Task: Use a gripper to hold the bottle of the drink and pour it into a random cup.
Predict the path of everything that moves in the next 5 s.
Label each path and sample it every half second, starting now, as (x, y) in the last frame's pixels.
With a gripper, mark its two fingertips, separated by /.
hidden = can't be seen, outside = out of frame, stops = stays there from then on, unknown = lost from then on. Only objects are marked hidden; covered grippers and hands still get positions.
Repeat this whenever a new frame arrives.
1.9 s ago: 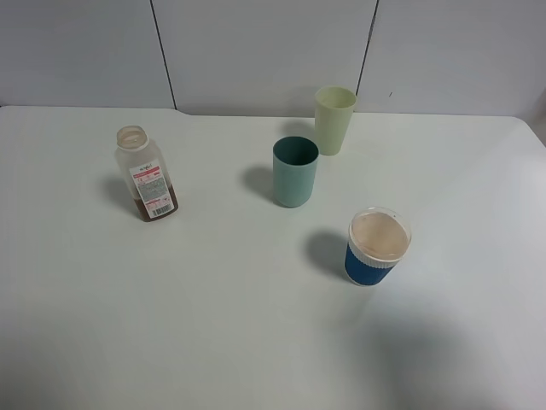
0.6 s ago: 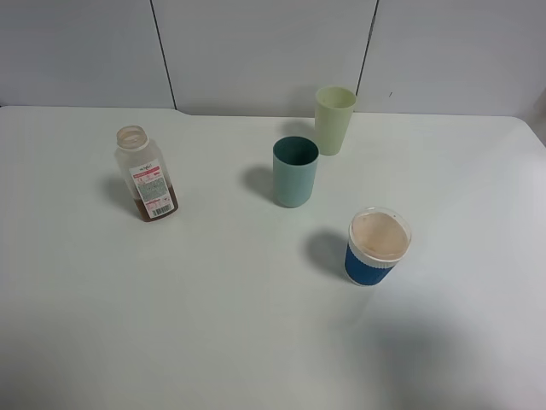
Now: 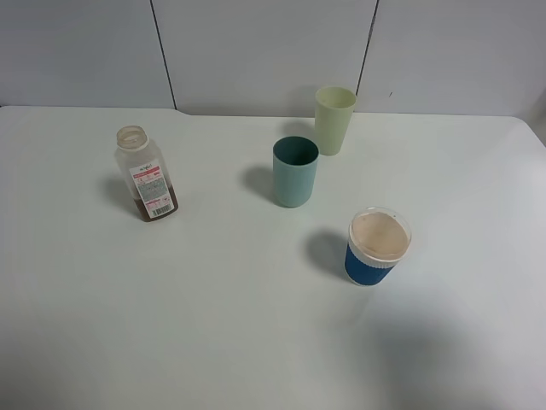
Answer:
robot gripper: outside outside outside outside outside outside outside outside outside (68, 245)/(21, 165) (91, 225)/(39, 155)

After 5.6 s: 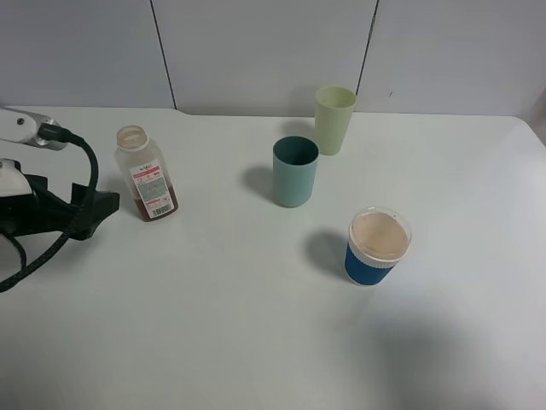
clear plastic drink bottle with label: (147, 174) (147, 174) (147, 174) (147, 174) (147, 174) (147, 174) (147, 174) (148, 174) (150, 174) (130, 156) (104, 140)
robot gripper: (119, 201)/(61, 143) (152, 221)/(105, 168) (155, 209)/(108, 164) (165, 201)/(117, 163) (173, 200)/(125, 163) (178, 201)/(132, 163) (178, 196)/(135, 162) (167, 188)/(144, 167) (169, 187)/(146, 167) (152, 171)/(127, 152) (128, 151)/(99, 137)

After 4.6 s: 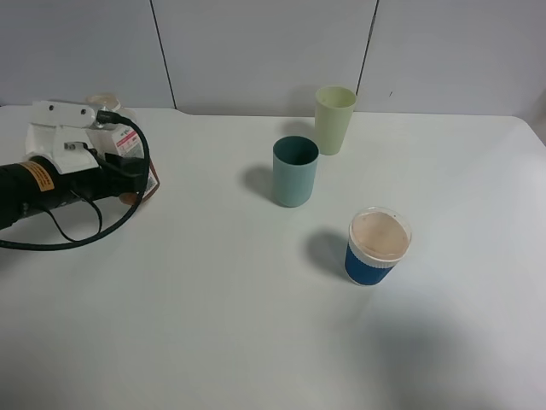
clear plastic drink bottle with label: (123, 149) (98, 136) (105, 115) (104, 90) (102, 77) (132, 93) (180, 113) (219, 130) (235, 134) (242, 132) (243, 130)
robot gripper: (146, 165)/(120, 147) (122, 147)/(92, 133) (130, 130)/(93, 120) (130, 106)/(91, 97) (130, 94)/(91, 85) (161, 105)/(124, 95) (204, 124)/(171, 106) (237, 144)/(209, 118) (250, 150)/(225, 119) (254, 149)/(231, 115) (252, 148)/(231, 111)

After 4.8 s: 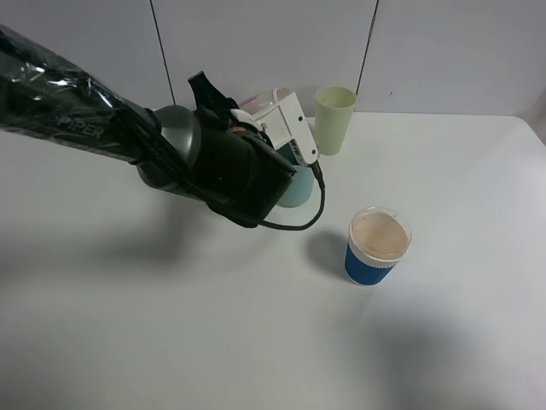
clear plastic drink bottle with label: (244, 128) (241, 133) (241, 131) (242, 131) (244, 133) (245, 127) (247, 124) (248, 120) (246, 117) (240, 122) (240, 121)
robot gripper: (254, 146)/(233, 111) (248, 150)/(229, 112) (247, 149)/(228, 110) (247, 150)/(231, 111) (247, 151)/(233, 112) (246, 146)/(237, 106) (245, 143)/(239, 103) (245, 141)/(240, 100) (241, 137)/(239, 96) (235, 143)/(236, 102) (235, 143)/(237, 102)

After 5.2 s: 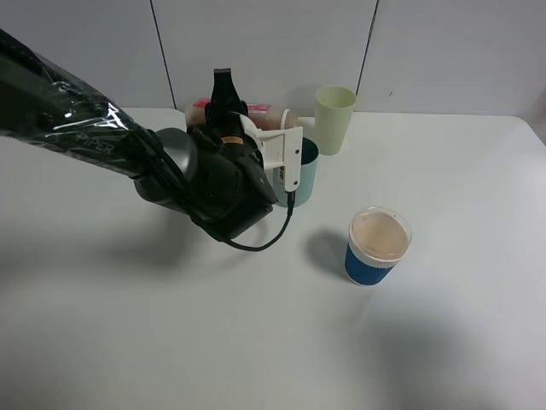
clear plastic drink bottle with label: (241, 121) (241, 121) (239, 118) (236, 116) (237, 117) (239, 116) (240, 114) (242, 113) (244, 111) (248, 108) (251, 105)
robot gripper: (235, 143)/(237, 102) (235, 142)/(239, 101) (232, 138)/(237, 97) (230, 136)/(235, 96) (230, 136)/(237, 96) (229, 134)/(239, 95) (230, 133)/(241, 94) (231, 132)/(243, 93) (232, 129)/(246, 91) (233, 126)/(250, 88) (234, 123)/(255, 87)

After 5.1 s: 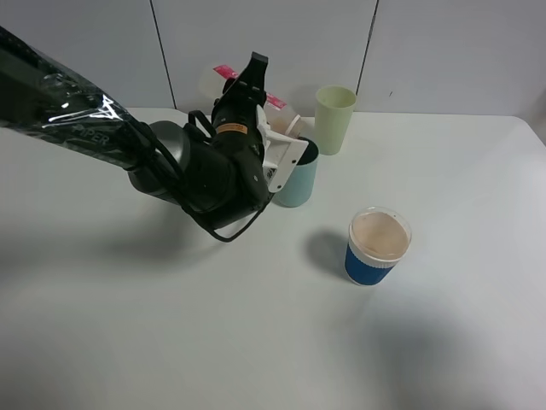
clear plastic drink bottle with label: (252, 105) (251, 101) (249, 97) (233, 73) (217, 44) (199, 24) (170, 38) (141, 53) (122, 77) (107, 104) (108, 120)
robot gripper: (235, 122)/(256, 86) (234, 118)/(255, 82) (233, 115)/(254, 78) (229, 88)/(232, 54) (229, 51)/(208, 30) (223, 25)/(184, 13) (192, 45)/(156, 29) (161, 64)/(128, 45) (145, 90)/(112, 72) (131, 117)/(99, 102) (133, 133)/(99, 119)

